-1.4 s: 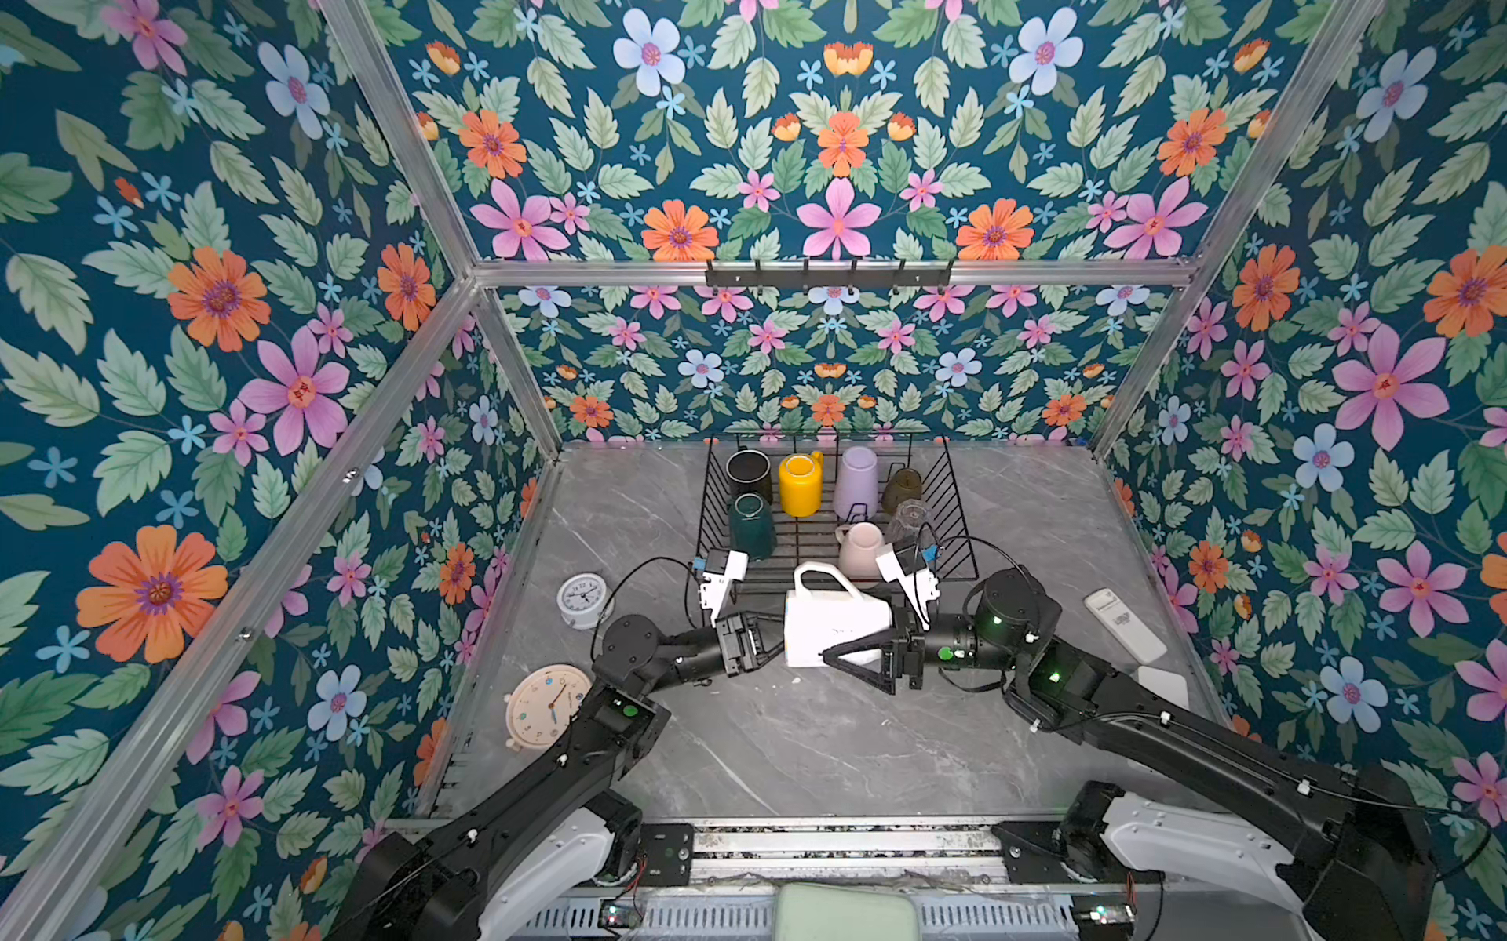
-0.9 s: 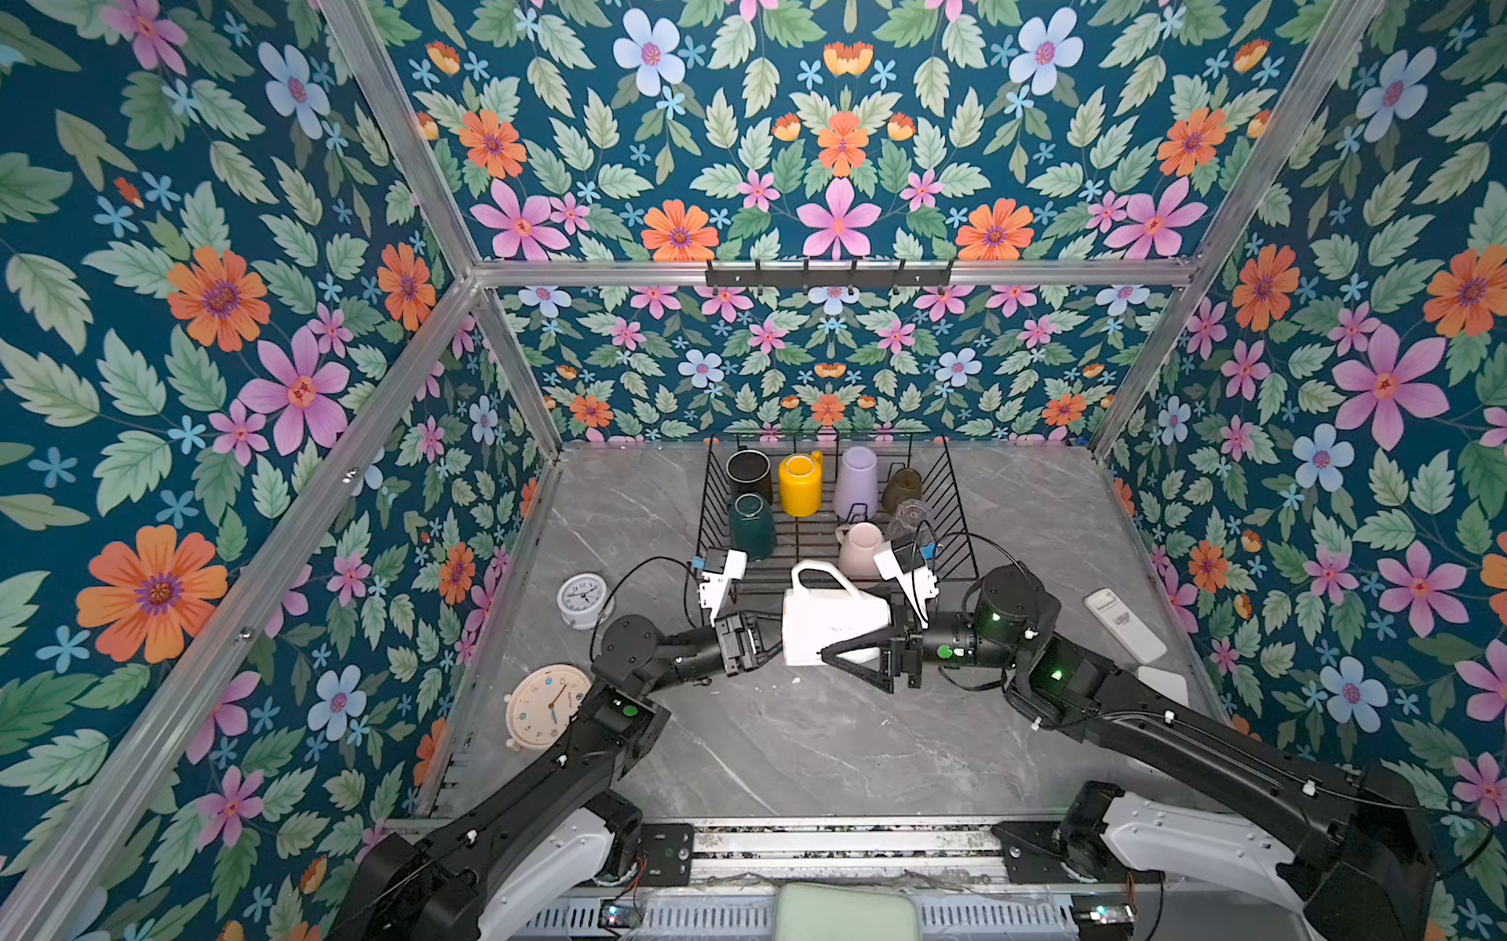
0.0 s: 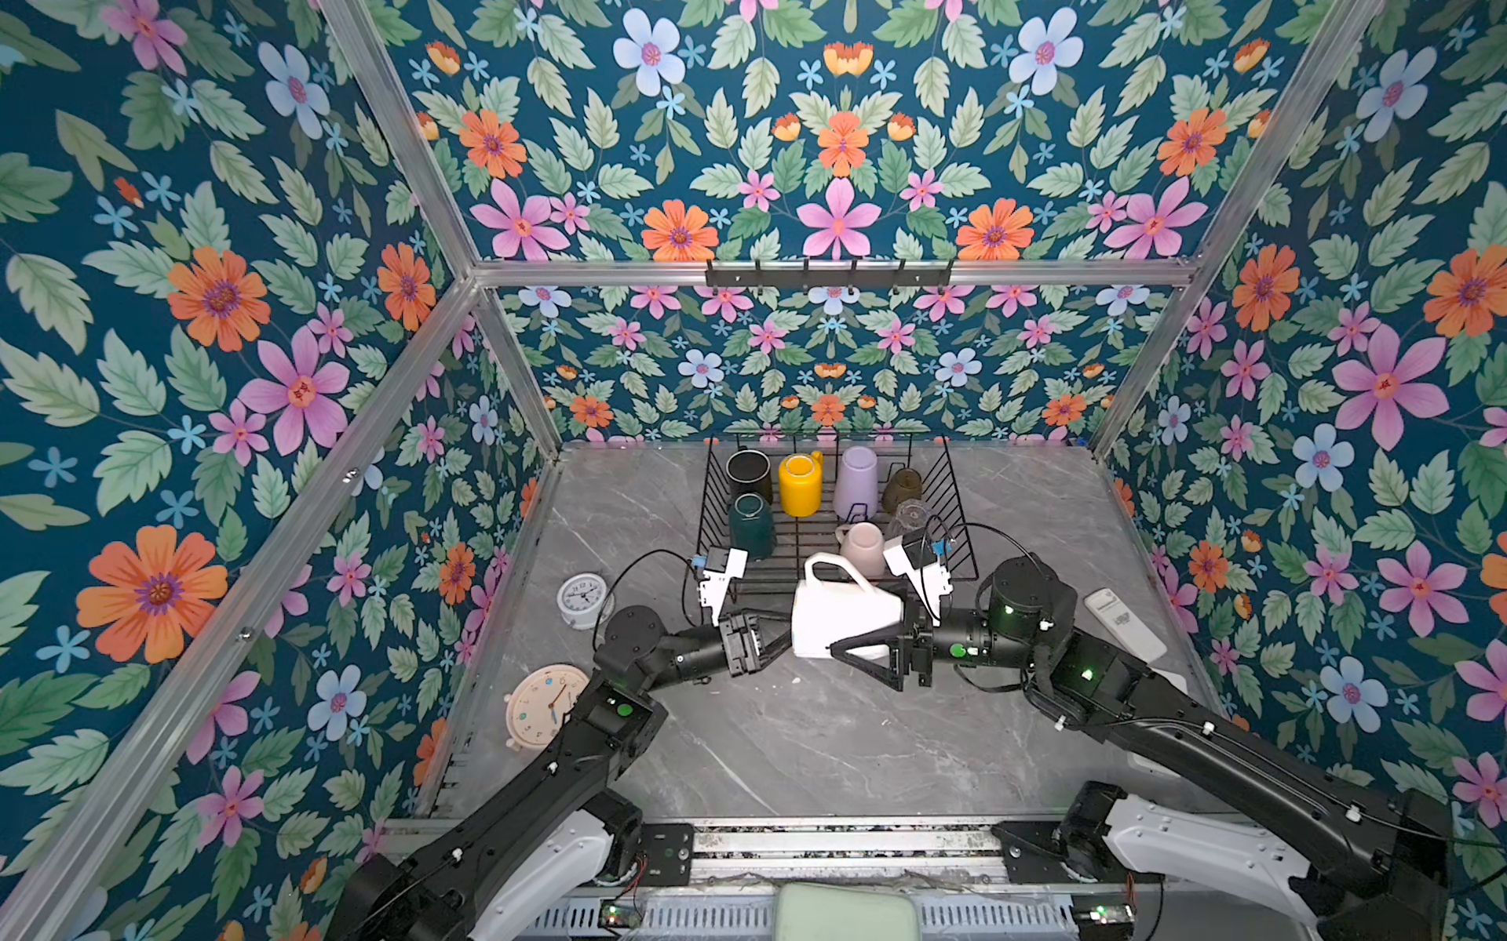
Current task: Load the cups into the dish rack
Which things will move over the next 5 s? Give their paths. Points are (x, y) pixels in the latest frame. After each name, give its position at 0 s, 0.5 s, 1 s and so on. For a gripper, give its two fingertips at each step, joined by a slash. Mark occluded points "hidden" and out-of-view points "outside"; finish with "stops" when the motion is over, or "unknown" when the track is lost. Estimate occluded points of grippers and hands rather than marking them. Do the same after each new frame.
white mug: (843, 612) (850, 576) (836, 534) (817, 523) (809, 528) (808, 537) (809, 544) stops
robot's left gripper: (804, 617)/(810, 620) (723, 588)/(763, 585) (634, 599)/(688, 583) (604, 616)/(659, 596) (598, 621)/(653, 600) (593, 624)/(649, 601) (593, 624)/(648, 601) (593, 626)/(649, 602) (591, 626)/(648, 602) (595, 606)/(658, 581) (559, 635)/(621, 605)
robot's right gripper: (833, 646)/(843, 611) (835, 606)/(863, 580) (826, 558)/(868, 539) (809, 537)/(852, 518) (796, 541)/(835, 520) (797, 555)/(835, 532) (795, 557)/(831, 533) (802, 556)/(841, 530) (806, 542)/(848, 515) (857, 555)/(909, 533) (976, 587)/(1035, 589)

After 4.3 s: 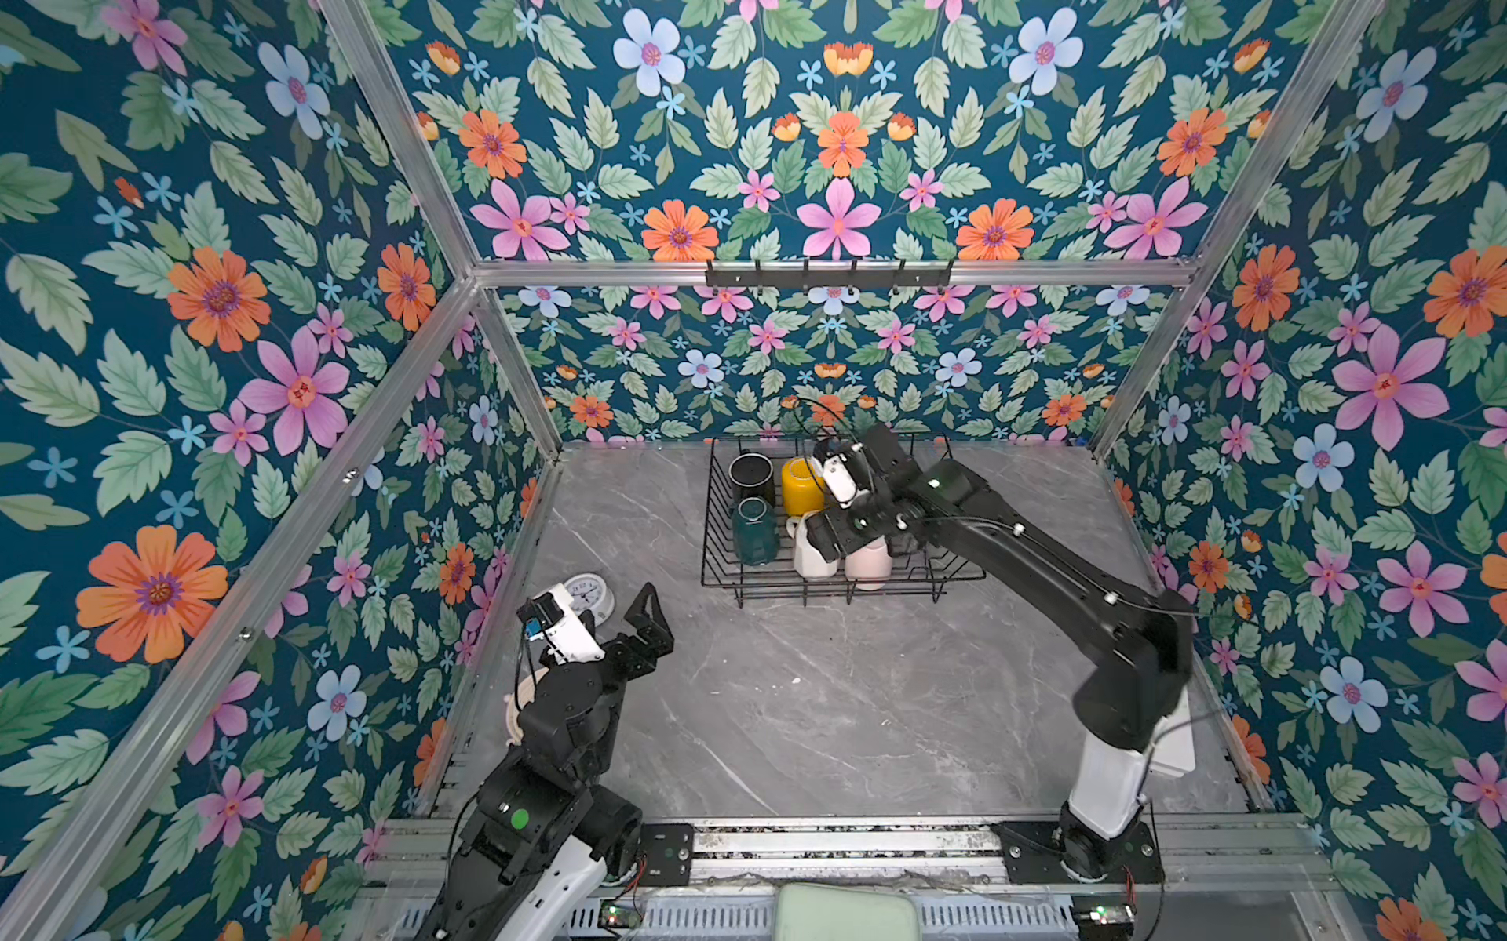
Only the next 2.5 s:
robot's left gripper: (594, 611)/(653, 587) (577, 623)/(641, 597) (554, 647)/(613, 618) (568, 600)/(629, 578) (573, 573)/(632, 557) (579, 576)/(637, 561)
robot's right gripper: (814, 539)/(862, 514) (947, 571)/(1002, 566) (1003, 602)/(1065, 611) (1006, 580)/(1067, 587) stops

